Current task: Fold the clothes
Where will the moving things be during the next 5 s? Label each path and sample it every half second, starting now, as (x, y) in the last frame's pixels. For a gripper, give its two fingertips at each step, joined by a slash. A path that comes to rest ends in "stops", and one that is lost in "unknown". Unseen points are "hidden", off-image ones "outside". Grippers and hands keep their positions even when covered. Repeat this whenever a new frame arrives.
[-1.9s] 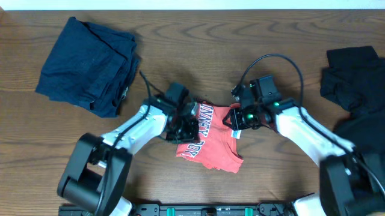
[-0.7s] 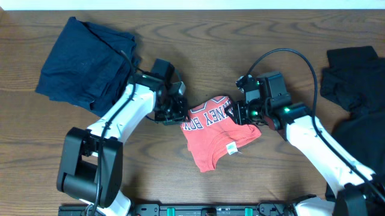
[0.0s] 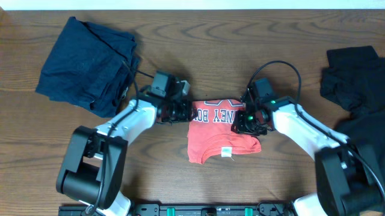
red printed T-shirt: (221, 129) (221, 129) (221, 129) (224, 130) (218, 134) (169, 80) (107, 49) (84, 56) stops
robot's left gripper: (190, 115)/(198, 115) (172, 120)/(191, 112) (175, 133)/(195, 126) (207, 129)/(218, 122) (210, 131)/(212, 131) (169, 76)/(171, 75) (77, 54)/(77, 52) (73, 95)/(77, 70) (53, 84)/(67, 66) (100, 98)/(134, 101) (92, 119)/(128, 121)
robot's right gripper: (232, 128)/(239, 130) (234, 112)/(238, 111) (233, 121)/(234, 121) (233, 120)/(234, 120) (235, 123)/(236, 123) (250, 105)/(252, 105) (250, 105)/(253, 105) (250, 106)/(253, 106) (251, 107)/(253, 107) (270, 97)/(287, 95) (275, 115)/(309, 107)

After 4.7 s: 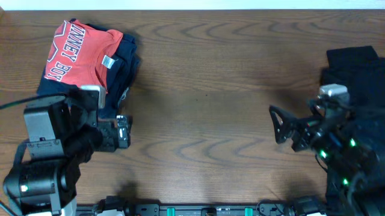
robot's left gripper: (95, 116)/(131, 118) (91, 119)/(128, 121) (91, 119)/(128, 121) (91, 119)/(127, 121) (91, 119)/(127, 121) (91, 119)/(127, 121) (91, 119)/(127, 121) (75, 127)/(115, 128) (66, 142)/(110, 141) (70, 111)/(113, 110) (81, 113)/(120, 111)
robot's right gripper: (272, 107)/(306, 100) (274, 116)/(308, 109) (277, 118)/(312, 112) (279, 115)/(315, 109) (271, 121)/(304, 115) (268, 124)/(300, 119) stops

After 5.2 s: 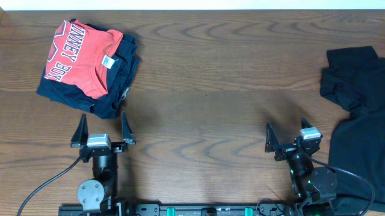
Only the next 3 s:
robot's left gripper: (87, 114)/(123, 113) (97, 119)/(130, 118) (99, 122)/(131, 121) stops

